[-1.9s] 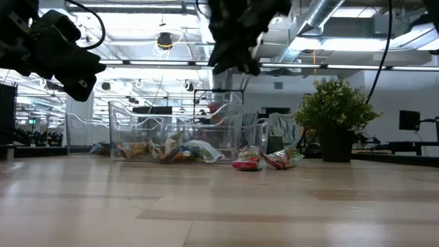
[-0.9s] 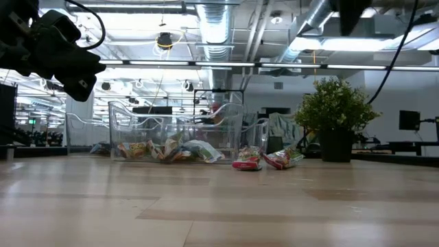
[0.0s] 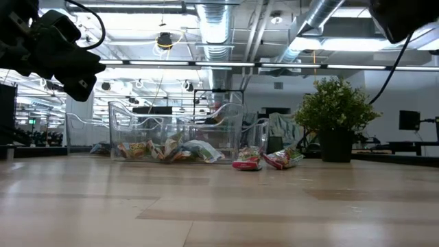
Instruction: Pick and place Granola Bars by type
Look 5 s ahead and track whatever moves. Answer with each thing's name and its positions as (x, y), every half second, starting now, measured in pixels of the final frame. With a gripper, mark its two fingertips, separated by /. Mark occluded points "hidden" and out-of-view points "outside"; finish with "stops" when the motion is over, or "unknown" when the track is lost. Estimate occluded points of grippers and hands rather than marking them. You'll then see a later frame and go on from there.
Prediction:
blue and red granola bar: hidden hidden hidden hidden (437, 168) (376, 158) (272, 118) (192, 50) (172, 16) (177, 20) (200, 51)
robot's right gripper: outside outside outside outside outside (404, 185)/(401, 188) (229, 110)/(231, 118) (168, 36)/(170, 43) outside (171, 2)/(173, 6) (196, 43)/(198, 46)

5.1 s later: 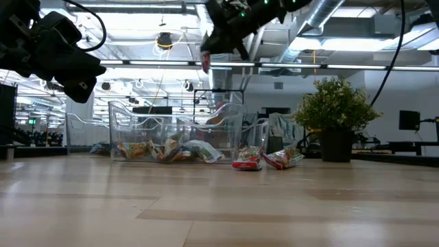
blue and red granola bar: (205, 58) (215, 66) (237, 91) (246, 105) (246, 116) (246, 122) (247, 137) (250, 148) (250, 151) stops
robot's right gripper: (201, 49)/(203, 52) (211, 59)/(213, 61) (231, 83)/(234, 84) (239, 99)/(242, 100) (239, 110)/(242, 110) (238, 118)/(241, 119) (239, 124)/(242, 125) (235, 122)/(242, 124) (225, 102)/(232, 105) (222, 59)/(223, 62) (264, 29)/(254, 30)

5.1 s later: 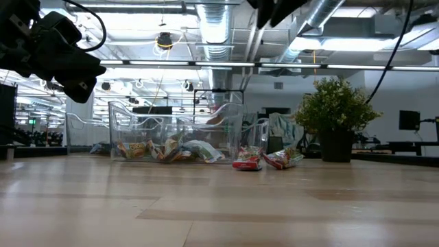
green and red granola bar: (283, 158) (283, 158) (283, 158) (283, 158) (283, 158) (283, 158) (285, 158) (285, 154) (280, 115) (261, 60) (242, 14)
robot's right gripper: (272, 27)/(261, 28) (286, 46)/(272, 47) (287, 85)/(273, 84) (292, 124)/(278, 122) (303, 149)/(277, 143) (298, 165)/(278, 158) (295, 170)/(283, 166) (290, 161)/(284, 159) (279, 121)/(275, 119) (257, 63)/(255, 64) outside/(235, 5)

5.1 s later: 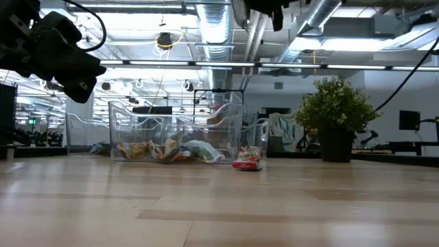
green and red granola bar: (239, 8) (233, 17) (212, 40) (209, 57) (225, 81) (223, 100) (220, 118) (222, 127) (223, 137) (222, 148) (222, 149)
robot's right gripper: outside/(234, 1) (229, 8)/(230, 13) (207, 38)/(210, 41) (205, 56)/(207, 58) (216, 74)/(219, 77) (214, 106)/(217, 108) (214, 121)/(218, 123) (219, 124)/(222, 126) (219, 124)/(225, 128) (213, 104)/(220, 109) (211, 61)/(214, 65)

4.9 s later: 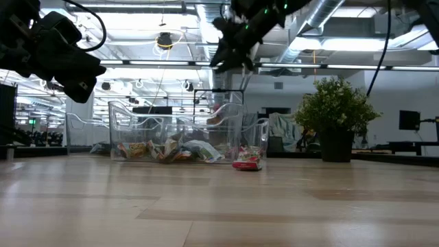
blue and red granola bar: (248, 161) (248, 161) (248, 161) (248, 161) (248, 161) (247, 161) (245, 161) (243, 161) (247, 160) (240, 151) (198, 84)
robot's right gripper: (210, 66)/(215, 71) (230, 41)/(223, 37) (267, 40)/(253, 35) (274, 82)/(258, 76) (263, 132)/(246, 125) (261, 147)/(236, 135) (271, 159)/(245, 148) (261, 169)/(235, 156) (257, 169)/(241, 161) (248, 163)/(243, 160) (199, 85)/(196, 85)

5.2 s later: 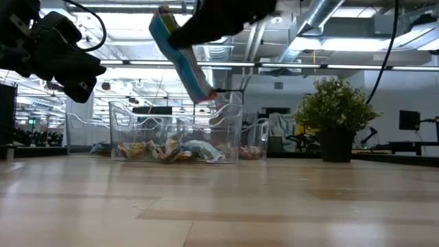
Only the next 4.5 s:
blue and red granola bar: (181, 56) (171, 20) (195, 39) (214, 62) (213, 86) (210, 104) (209, 116) (212, 125) (216, 133) (216, 141)
robot's right gripper: (173, 46)/(172, 47) (165, 4)/(166, 6) (194, 33)/(196, 34) (210, 50)/(212, 51) (210, 81)/(211, 82) (205, 95)/(207, 96) (208, 109)/(209, 110) (207, 116)/(209, 117) (209, 121)/(211, 122) (207, 121)/(214, 124)

